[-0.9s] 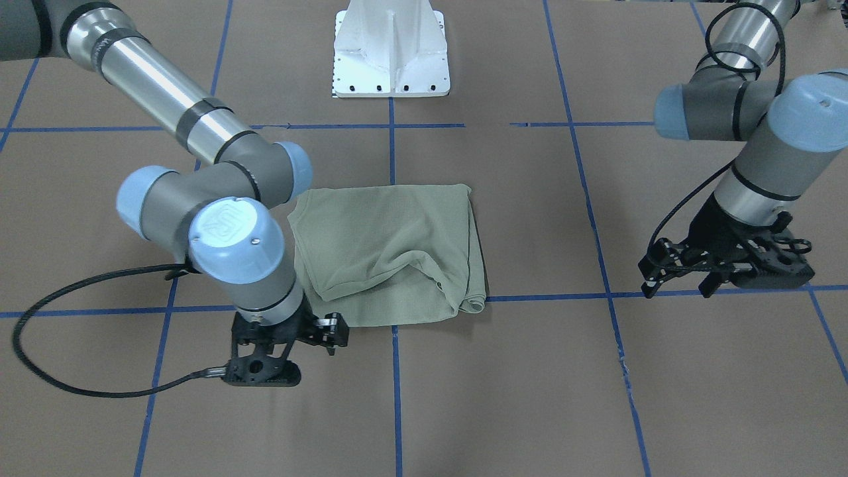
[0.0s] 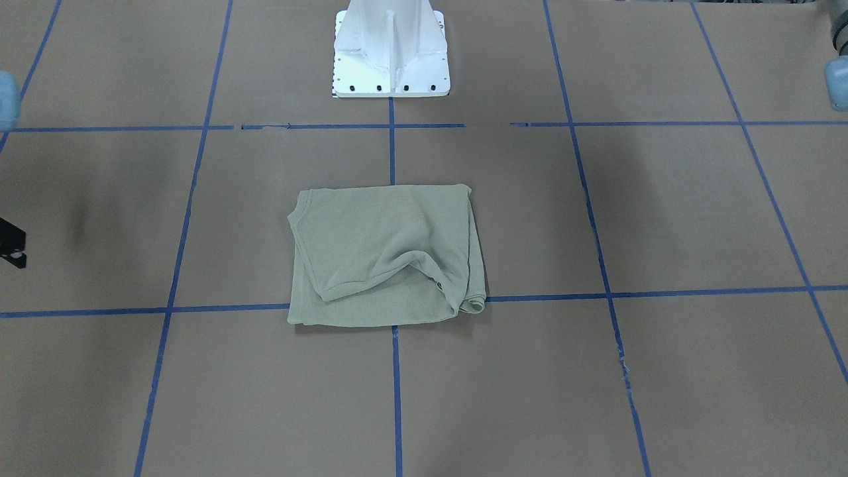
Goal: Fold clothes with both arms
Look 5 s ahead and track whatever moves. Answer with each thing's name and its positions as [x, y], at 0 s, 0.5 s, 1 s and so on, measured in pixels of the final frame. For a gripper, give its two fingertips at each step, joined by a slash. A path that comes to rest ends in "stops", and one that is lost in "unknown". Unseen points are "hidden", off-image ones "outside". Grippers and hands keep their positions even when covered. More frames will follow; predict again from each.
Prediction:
robot's right gripper: [23, 265]/outside outside outside outside outside outside outside outside stops

